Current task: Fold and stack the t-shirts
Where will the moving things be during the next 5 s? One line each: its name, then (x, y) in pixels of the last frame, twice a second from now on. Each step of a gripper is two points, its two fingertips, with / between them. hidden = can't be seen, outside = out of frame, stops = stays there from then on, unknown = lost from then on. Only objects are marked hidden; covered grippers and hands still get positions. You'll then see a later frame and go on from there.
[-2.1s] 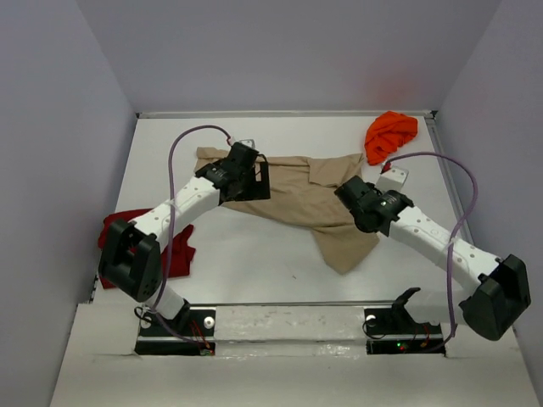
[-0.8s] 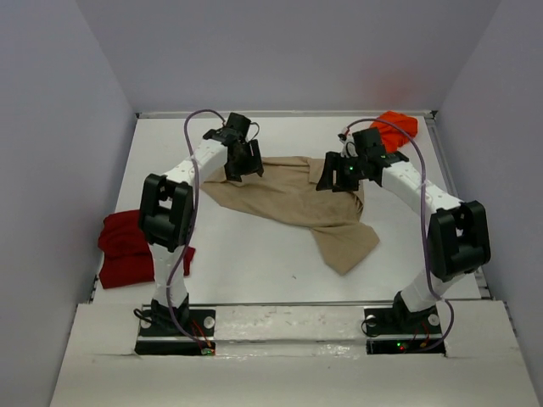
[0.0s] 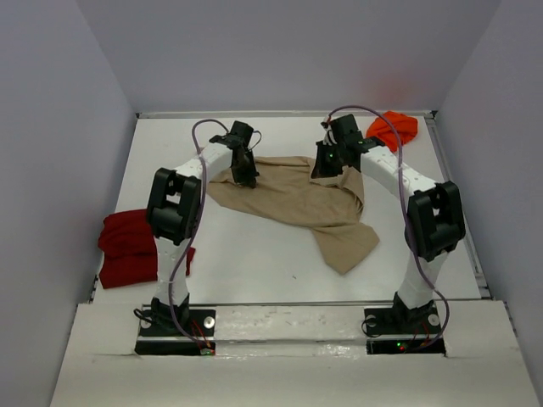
tan t-shirt: (300, 198) (301, 203) (303, 215) (302, 225) stops
robot's left gripper: (254, 186)/(254, 186) (257, 189)/(257, 189) (259, 218)/(259, 218) (250, 245)/(250, 245) (253, 195)/(253, 195) (245, 194)/(245, 194) (246, 195)/(246, 195) (249, 196)/(249, 196) (248, 195)/(248, 195) (248, 195)/(248, 195) (247, 204)/(247, 204)
robot's right gripper: (312, 177)/(312, 177) (319, 189)/(319, 189) (326, 210)/(326, 210) (330, 233)/(330, 233) (335, 205)/(348, 207) (346, 187)/(358, 189) (341, 187)/(351, 189) (337, 187)/(337, 187) (343, 195)/(343, 195) (351, 198)/(351, 198) (377, 203)/(377, 203)

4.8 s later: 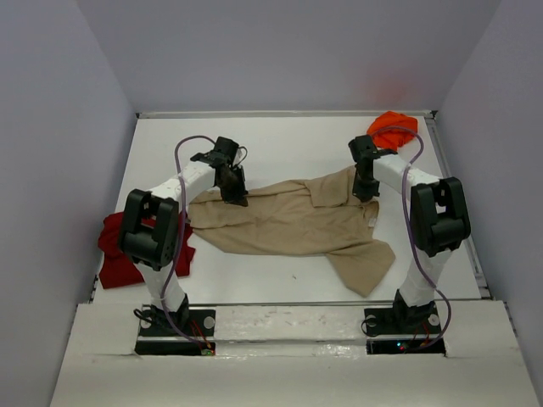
robot's left gripper: (247, 204)/(247, 204) (244, 202)/(244, 202) (239, 205)/(239, 205) (207, 186)/(219, 182) (197, 190)/(208, 184) (183, 190)/(194, 184) (184, 193)/(195, 186) (188, 198)/(199, 192) (189, 196)/(200, 190) (191, 195)/(202, 189) (196, 193)/(207, 187)
robot's right gripper: (366, 200)/(366, 200) (382, 190)/(385, 190) (348, 179)/(358, 180) (342, 184)/(352, 187) (338, 191)/(348, 194) (339, 191)/(348, 194) (341, 191)/(351, 194) (344, 193)/(353, 195) (351, 186)/(361, 189) (352, 198)/(356, 200) (355, 199)/(356, 199)

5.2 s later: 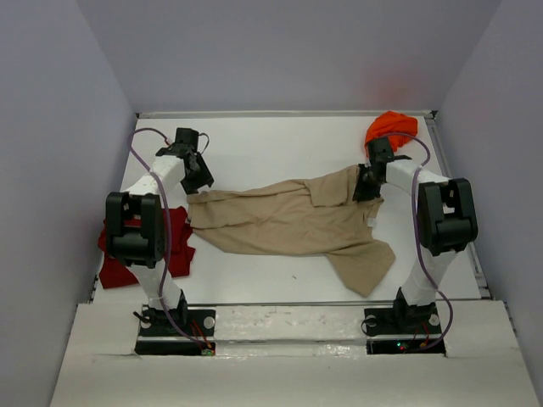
tan t-shirt: (304, 224) (304, 224) (304, 224) (305, 222) (307, 218) (310, 212) (316, 207) stops
robot's left gripper: (198, 191)/(209, 186) (200, 191)/(211, 186) (200, 191)/(211, 186) (201, 185)/(213, 180) (213, 171)/(224, 168) (212, 180)/(222, 177) (212, 179)/(222, 176) (214, 179)/(223, 177) (216, 175)/(232, 170) (206, 179)/(219, 174) (196, 180)/(207, 173)
robot's right gripper: (355, 199)/(357, 199) (355, 198)/(358, 199) (351, 199)/(351, 199) (352, 158)/(352, 158) (344, 142)/(344, 142) (357, 120)/(357, 120) (358, 118)/(358, 118) (348, 135)/(348, 135) stops

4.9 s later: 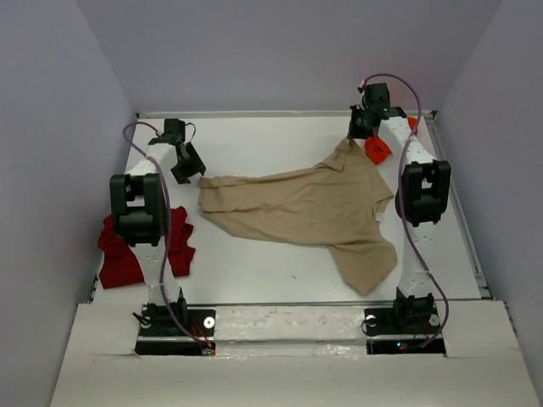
tan t-shirt: (315, 209) (315, 209) (315, 209) (304, 201) (291, 189) (279, 194) (269, 203) (274, 213) (269, 205) (272, 203) (304, 203)
robot's left gripper: (191, 181)/(203, 174) (202, 181)/(210, 176) (205, 175)/(205, 175) (197, 148)/(197, 148) (197, 130)/(197, 130) (172, 135)/(172, 135) (125, 140)/(125, 140) (166, 142)/(166, 142) (194, 127)/(194, 127) stops
robot's right gripper: (348, 136)/(348, 136) (349, 135)/(349, 135) (349, 137)/(349, 137) (349, 147)/(349, 147) (352, 114)/(352, 114) (388, 132)/(388, 132) (456, 102)/(456, 102) (415, 114)/(415, 114) (345, 118)/(345, 118) (354, 108)/(354, 108) (442, 110)/(442, 110)

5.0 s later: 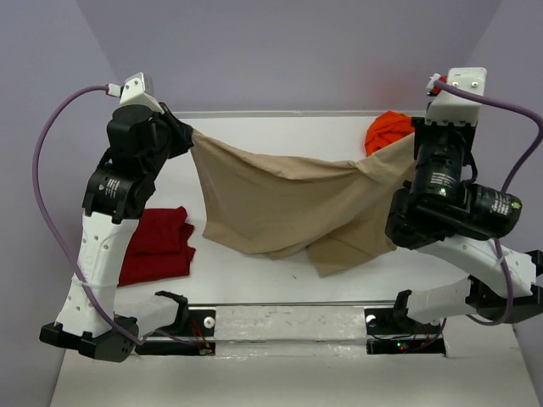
tan t-shirt: (306, 203) (300, 206) (300, 207) (300, 210) (301, 212) (302, 216) (303, 219) (304, 222) (302, 225) stops
robot's left gripper: (190, 126)/(190, 126) (193, 132)/(193, 132) (195, 133)/(195, 133) (202, 136)/(202, 136) (203, 136)/(203, 136) (208, 124)/(237, 116) (220, 128)/(252, 123) (272, 161)/(305, 164) (279, 154)/(313, 158) (279, 154)/(313, 158) (273, 151)/(307, 154)
robot's right gripper: (450, 112)/(450, 112) (425, 134)/(425, 134) (417, 119)/(417, 119) (397, 134)/(397, 134) (404, 130)/(404, 130) (397, 130)/(397, 130) (382, 131)/(382, 131) (379, 128)/(379, 128) (397, 118)/(426, 115) (510, 98)/outside outside

